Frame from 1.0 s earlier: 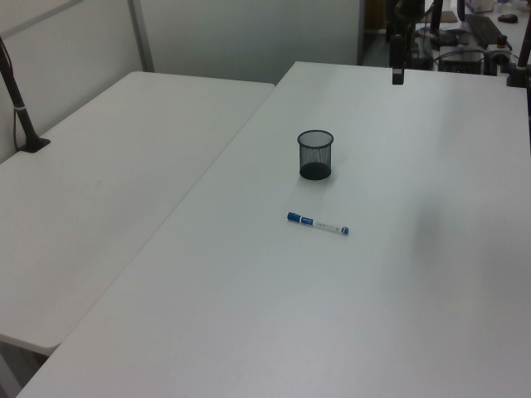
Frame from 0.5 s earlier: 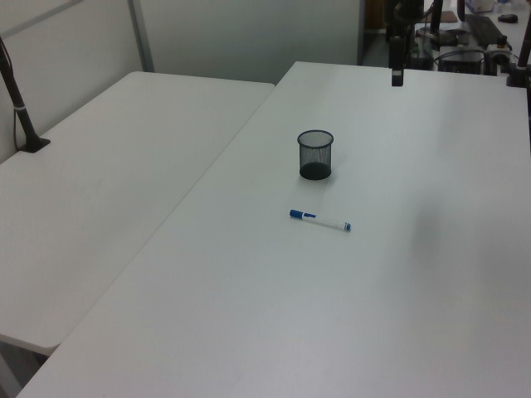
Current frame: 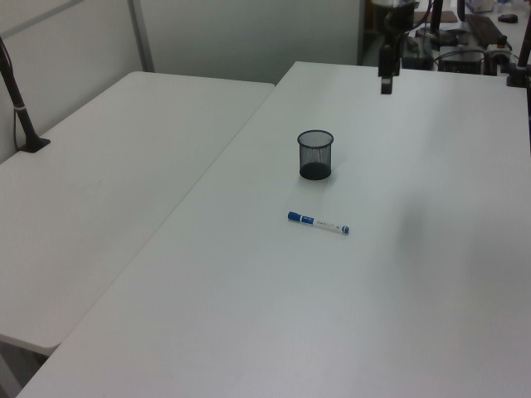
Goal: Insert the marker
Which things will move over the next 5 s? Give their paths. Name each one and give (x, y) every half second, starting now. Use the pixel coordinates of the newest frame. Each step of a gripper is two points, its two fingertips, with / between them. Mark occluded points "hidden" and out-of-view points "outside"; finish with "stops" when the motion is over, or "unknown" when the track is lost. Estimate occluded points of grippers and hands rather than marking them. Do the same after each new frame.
blue and white marker: (319, 223) (320, 221) (319, 222) (320, 222) (319, 222) (312, 204) (302, 150) (310, 116) (307, 117) (305, 125) (310, 143)
gripper: (393, 76)/(385, 93) (354, 128)/(344, 147) (326, 168)/(310, 188) (309, 197)/(292, 216) (300, 214)/(295, 219) (294, 210)/(290, 214) (283, 140)/(279, 143) (297, 103)/(292, 105) (295, 103)/(290, 105) (291, 114)/(286, 116) (295, 112)/(281, 118)

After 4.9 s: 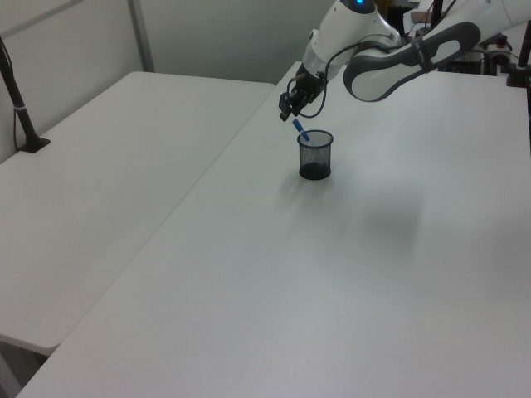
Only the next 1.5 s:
gripper: (293, 113)/(283, 117) (301, 106)/(278, 118) (342, 96)/(325, 117) (376, 86)/(362, 105)

